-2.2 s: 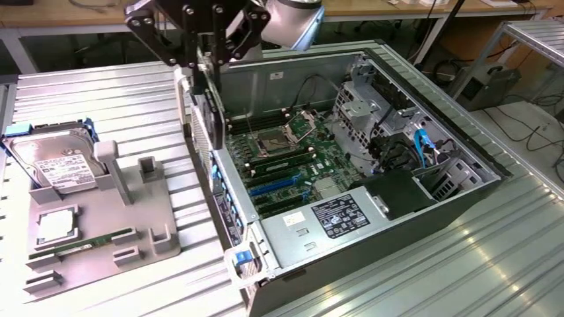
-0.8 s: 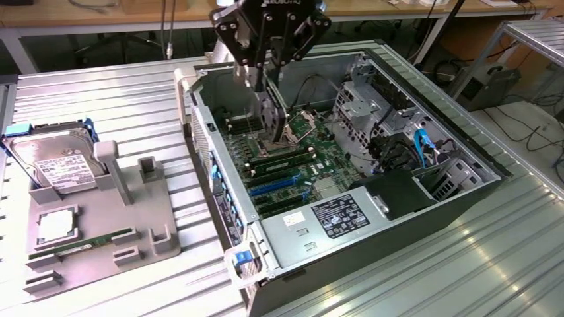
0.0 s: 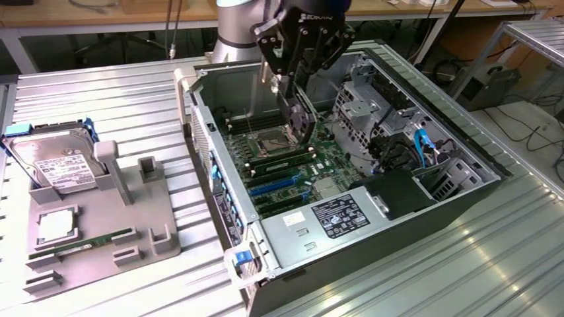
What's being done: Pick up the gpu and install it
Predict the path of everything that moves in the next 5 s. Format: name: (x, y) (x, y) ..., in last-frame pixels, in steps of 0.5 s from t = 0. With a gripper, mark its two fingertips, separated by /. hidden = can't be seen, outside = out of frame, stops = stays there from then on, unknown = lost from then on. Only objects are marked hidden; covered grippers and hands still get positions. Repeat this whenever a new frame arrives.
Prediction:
graphics card: (292, 103) (302, 103) (309, 103) (312, 104) (312, 104) (312, 104) (311, 103) (310, 103) (308, 101) stops
gripper: (295, 93)/(284, 95) (308, 96)/(298, 97) (319, 98)/(310, 100) stops

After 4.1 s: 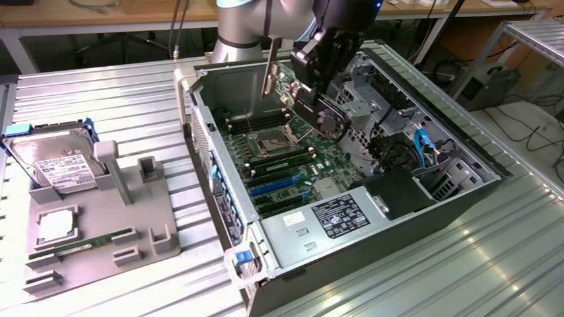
graphics card: (308, 101) (306, 101) (305, 101) (304, 101) (303, 103) (301, 104) (300, 106) (300, 108) (299, 110) stops

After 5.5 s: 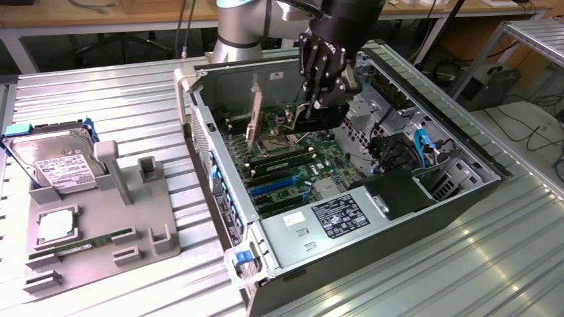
graphics card: (297, 119) (295, 126) (293, 132) (290, 136) (288, 140) (288, 144) (288, 148) (286, 152) (284, 156) (281, 160) (278, 164)
gripper: (308, 108)/(312, 115) (309, 117)/(313, 125) (304, 123)/(309, 131) (300, 127)/(304, 134) (299, 130)/(303, 137) (298, 134)/(302, 142) (296, 138)/(301, 146) (295, 143)/(299, 150) (292, 147)/(297, 155) (289, 152)/(293, 160) (284, 156)/(288, 164)

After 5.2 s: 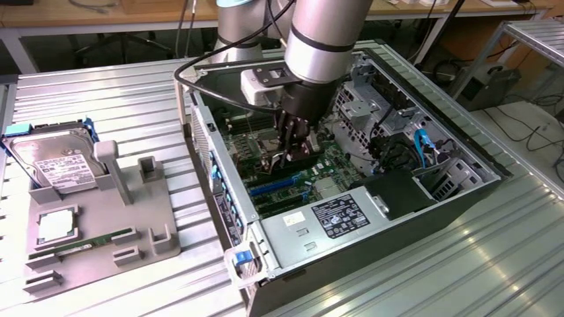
graphics card: (278, 165) (276, 169) (275, 172) stops
gripper: (282, 158)/(286, 165) (281, 161)/(285, 169) (280, 165)/(284, 172) (279, 168)/(283, 175) (279, 168)/(283, 175) (279, 166)/(283, 174) (278, 167)/(283, 174) stops

